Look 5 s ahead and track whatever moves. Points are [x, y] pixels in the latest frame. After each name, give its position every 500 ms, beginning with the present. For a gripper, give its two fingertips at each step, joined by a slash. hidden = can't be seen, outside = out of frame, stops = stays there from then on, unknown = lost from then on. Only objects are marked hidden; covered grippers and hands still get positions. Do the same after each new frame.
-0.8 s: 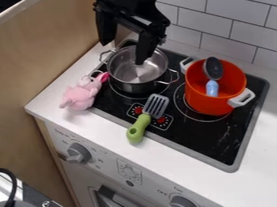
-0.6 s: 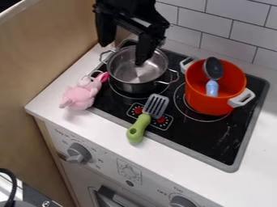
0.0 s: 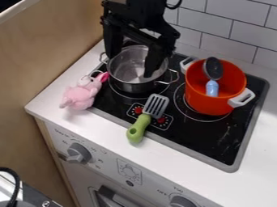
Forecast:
black robot gripper: [111, 58]/[148, 77] [123, 82]/[161, 102] [120, 99]/[157, 118] [117, 103]/[152, 122] [116, 103]/[151, 123] [115, 108]/[150, 128] [114, 113]/[149, 132] [112, 117]/[148, 137] [116, 119]/[152, 138] [121, 121]/[157, 137] [126, 122]/[162, 136]

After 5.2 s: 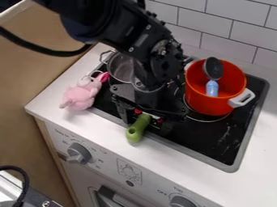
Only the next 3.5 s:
green-handled gray spatula: [147, 118] [149, 119] [156, 127] [138, 139] [124, 127] [129, 96] [143, 67] [178, 59]
black robot gripper: [126, 123]/[163, 136] [132, 126]/[165, 136] [137, 141]/[157, 150] [120, 153]/[141, 162] [106, 143]/[127, 152] [111, 111]/[133, 121] [125, 79]/[147, 89] [160, 70]/[182, 80]

